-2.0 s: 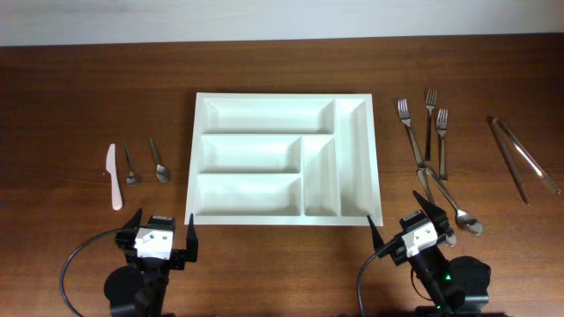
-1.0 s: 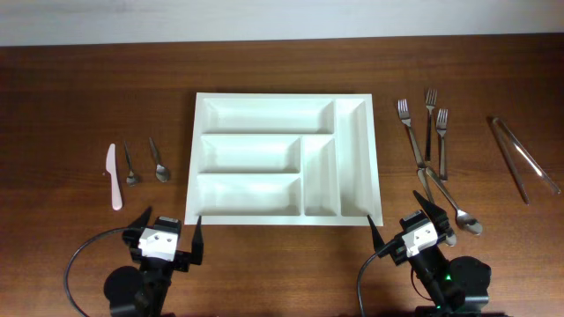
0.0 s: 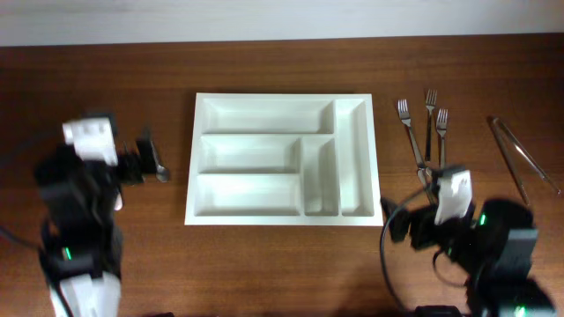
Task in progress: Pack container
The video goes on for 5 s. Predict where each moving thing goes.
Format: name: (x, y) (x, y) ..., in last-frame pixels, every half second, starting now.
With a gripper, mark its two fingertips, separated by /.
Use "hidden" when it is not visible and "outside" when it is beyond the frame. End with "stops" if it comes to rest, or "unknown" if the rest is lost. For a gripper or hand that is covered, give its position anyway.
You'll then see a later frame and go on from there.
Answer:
metal tongs: (523, 160) (523, 160) (523, 160) (523, 160) (523, 160) (524, 160) (524, 162) (521, 155) (515, 127) (375, 69) (270, 92)
robot's left gripper: (90, 127)/(146, 125) (65, 101)/(119, 97) (61, 146)/(110, 136) stops
robot's right gripper: (383, 197)/(427, 183) (400, 145)/(448, 142) (481, 132)/(524, 150) (498, 134)/(540, 142) (501, 157)/(536, 163) (501, 164)/(526, 169) (507, 165)/(515, 167) (510, 169)/(510, 169) (502, 132)/(503, 132) (360, 82)/(360, 82) (278, 104)/(278, 104)

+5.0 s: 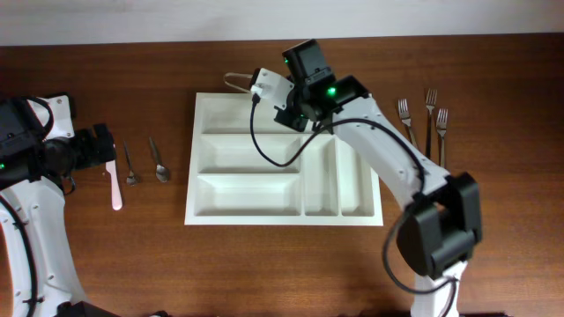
metal tongs: (270, 92) (266, 104) (266, 107) (270, 132) (271, 137) (271, 137) (269, 137) stops
white cutlery tray: (284, 159) (284, 159) (284, 160) (281, 174) stops
robot's right gripper: (278, 104)/(278, 104) (270, 117)/(270, 117) (270, 120)/(270, 120) (272, 141)/(277, 120) (263, 115)/(282, 79) (353, 106)/(379, 104) (353, 143)/(353, 143) (346, 122)/(346, 122) (342, 127)/(344, 128) (378, 86)/(419, 85) (440, 109)/(477, 118)

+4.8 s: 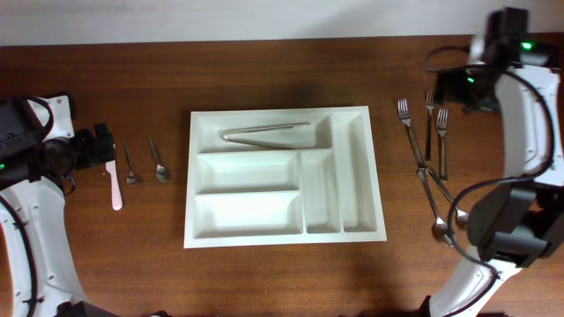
metal fork: (412, 134) (412, 134) (412, 134) (412, 134) (412, 134) (408, 133) (407, 136) (411, 120) (383, 126) (360, 136) (352, 141)
robot's right gripper: (436, 97)/(480, 105) (431, 117)/(453, 120) (398, 134)/(415, 134) (406, 128)/(417, 128) (408, 131)/(415, 130) (404, 129)/(407, 128) (403, 131)/(404, 131) (409, 110)/(409, 110) (383, 124)/(383, 124) (347, 133)/(347, 133) (350, 138)/(350, 138)

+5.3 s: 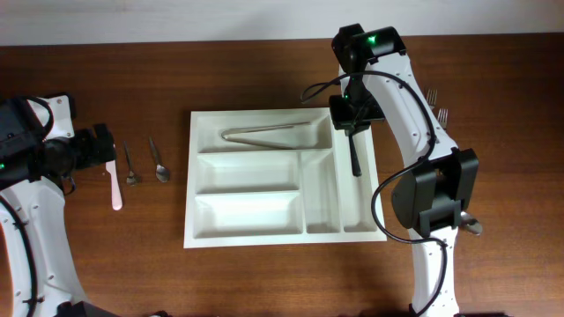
metal fork: (351, 138) (367, 115) (369, 137) (361, 161) (350, 169) (345, 173) stops
robot's right gripper: (347, 132)/(347, 132) (362, 100)/(362, 100) (370, 136)/(371, 136) (357, 151)/(357, 151) (351, 158)/(356, 158) (360, 147)/(373, 147) (449, 109)/(474, 120) (431, 136)/(448, 141) (433, 139)/(446, 142) (434, 141)/(441, 143) (439, 142)/(439, 142)

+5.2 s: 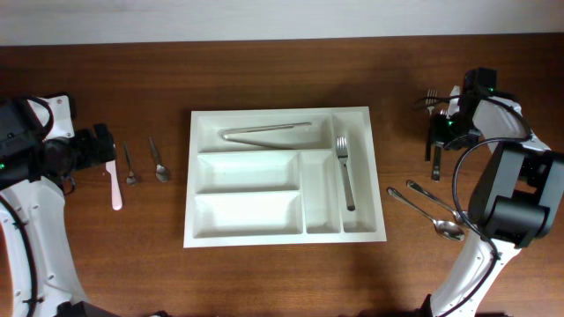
metal fork: (439, 145) (441, 125) (349, 130) (345, 134) (352, 150) (357, 163) (355, 163) (355, 170) stops
robot's right gripper: (439, 144)/(440, 144) (439, 122)/(439, 122) (346, 127)/(346, 127) (342, 130)/(343, 130) (352, 130)/(352, 129) (355, 159)/(356, 159) (352, 156)/(353, 156) (349, 143)/(369, 143) (428, 89)/(460, 95) (431, 113)/(455, 118) (428, 114)/(446, 119)

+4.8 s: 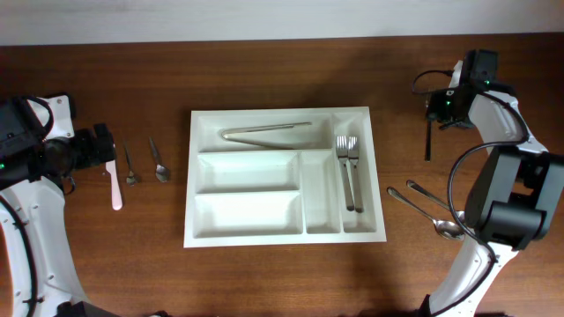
metal fork: (429, 124) (429, 124) (430, 125) (432, 124) (437, 116) (437, 111) (413, 100) (390, 108) (378, 133) (366, 158) (358, 172)
robot's right gripper: (430, 111)/(449, 115) (430, 109)/(447, 113) (427, 117)/(441, 121) (431, 120)/(436, 121) (433, 125)/(433, 125) (442, 100)/(442, 100) (415, 94)/(415, 94) (371, 99)/(371, 99) (382, 116)/(382, 116) (364, 152)/(364, 152) (353, 168)/(359, 168)

